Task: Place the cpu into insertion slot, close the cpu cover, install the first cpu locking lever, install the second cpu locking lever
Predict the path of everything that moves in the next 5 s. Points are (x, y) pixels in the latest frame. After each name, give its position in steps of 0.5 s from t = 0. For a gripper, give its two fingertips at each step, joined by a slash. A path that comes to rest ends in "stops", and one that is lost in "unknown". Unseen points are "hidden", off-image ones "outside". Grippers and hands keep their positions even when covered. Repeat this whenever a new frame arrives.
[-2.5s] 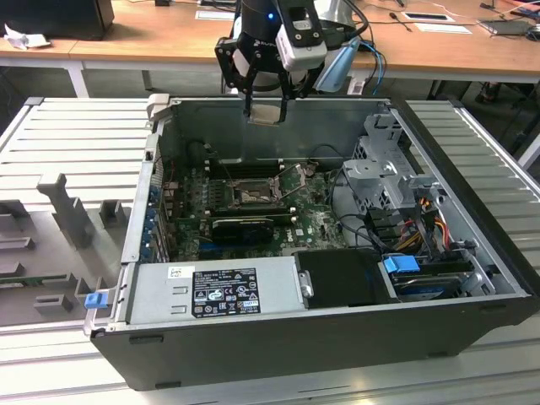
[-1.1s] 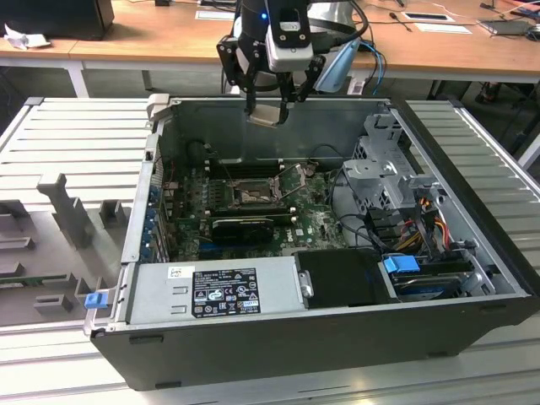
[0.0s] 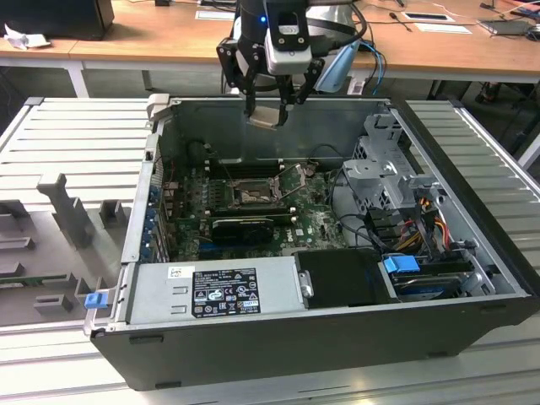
gripper: (281, 124)/(253, 116) (280, 124)/(252, 117) (280, 125)/(253, 117) (280, 126)/(254, 117) (280, 127)/(255, 117) (280, 129)/(256, 118) (279, 130)/(256, 118) (279, 131)/(256, 120) (279, 133)/(256, 121) stops

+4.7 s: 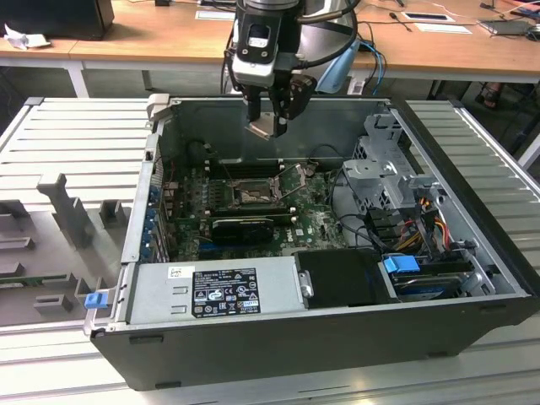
silver CPU chip: (266, 126) (266, 126) (266, 127) (266, 128) (266, 129) (266, 130) (267, 131) (267, 132) (267, 134) (267, 136) (267, 138)
gripper: (278, 135)/(256, 123) (278, 137)/(257, 124) (277, 139)/(258, 125) (276, 140)/(258, 126) (276, 141)/(259, 127) (276, 142)/(260, 127) (275, 143)/(260, 127) (275, 143)/(261, 128) (275, 145)/(262, 129) (274, 148)/(263, 131) (274, 149)/(264, 133)

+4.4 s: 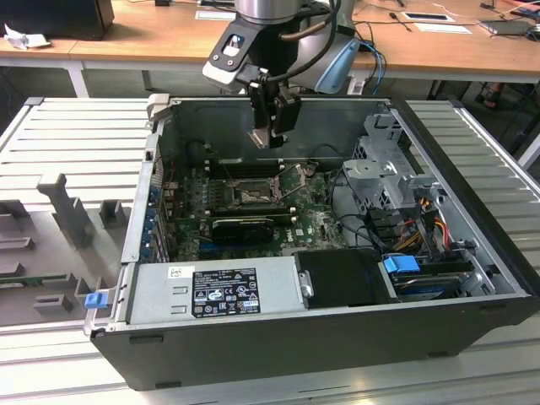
silver CPU chip: (267, 136) (267, 138) (268, 140) (268, 141) (268, 141) (268, 142) (268, 142) (268, 144) (268, 146) stops
gripper: (274, 147)/(262, 131) (274, 149)/(263, 132) (273, 150)/(264, 133) (273, 151)/(264, 134) (273, 152)/(264, 135) (273, 153)/(264, 135) (273, 153)/(264, 136) (272, 154)/(265, 137) (271, 157)/(266, 139) stops

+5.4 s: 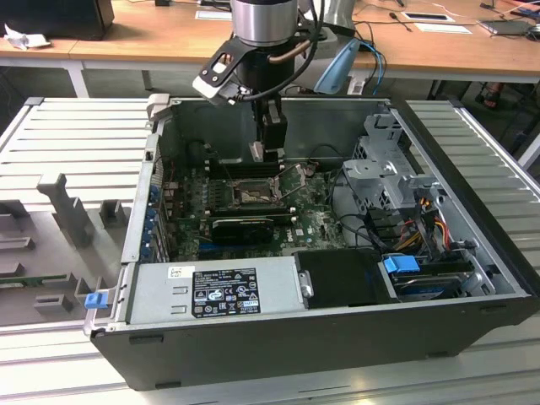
silver CPU chip: (267, 151) (266, 157) (264, 162) (263, 168) (262, 172) (262, 176) (262, 178) (262, 180) (261, 180) (260, 182) (258, 184)
gripper: (269, 163)/(263, 145) (265, 168)/(261, 151) (264, 174)/(261, 157) (263, 180)/(260, 162) (263, 184)/(261, 166) (262, 187)/(260, 169) (262, 190)/(260, 172) (262, 190)/(260, 173) (262, 191)/(260, 173) (261, 192)/(259, 174) (258, 195)/(256, 177)

